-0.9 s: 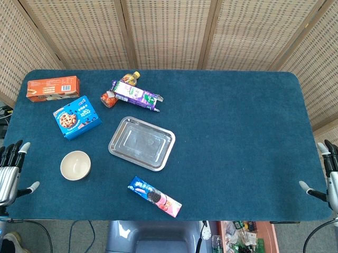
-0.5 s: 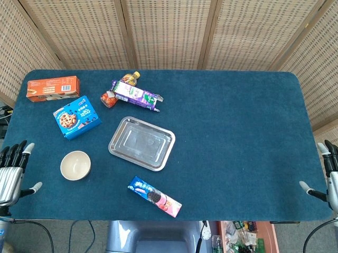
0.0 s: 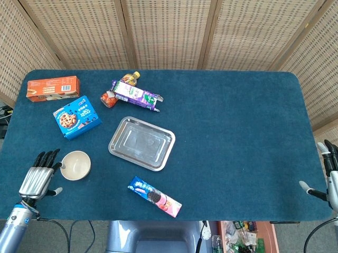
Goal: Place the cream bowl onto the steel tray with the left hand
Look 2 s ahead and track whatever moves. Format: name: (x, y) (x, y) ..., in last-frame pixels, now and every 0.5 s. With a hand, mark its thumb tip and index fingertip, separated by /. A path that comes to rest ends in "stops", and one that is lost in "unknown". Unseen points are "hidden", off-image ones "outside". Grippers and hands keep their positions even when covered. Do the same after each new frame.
cream bowl: (76, 166) (77, 163) (84, 151) (126, 138) (137, 137)
left robot hand: (61, 189)/(63, 167) (70, 178)/(70, 170) (77, 165)/(77, 159) (118, 151)/(120, 144) (131, 159)/(135, 132)
right robot hand: (301, 182)/(319, 143) (302, 182)/(320, 143) (302, 181)/(321, 142) (304, 179)/(323, 141) (306, 178)/(326, 140)

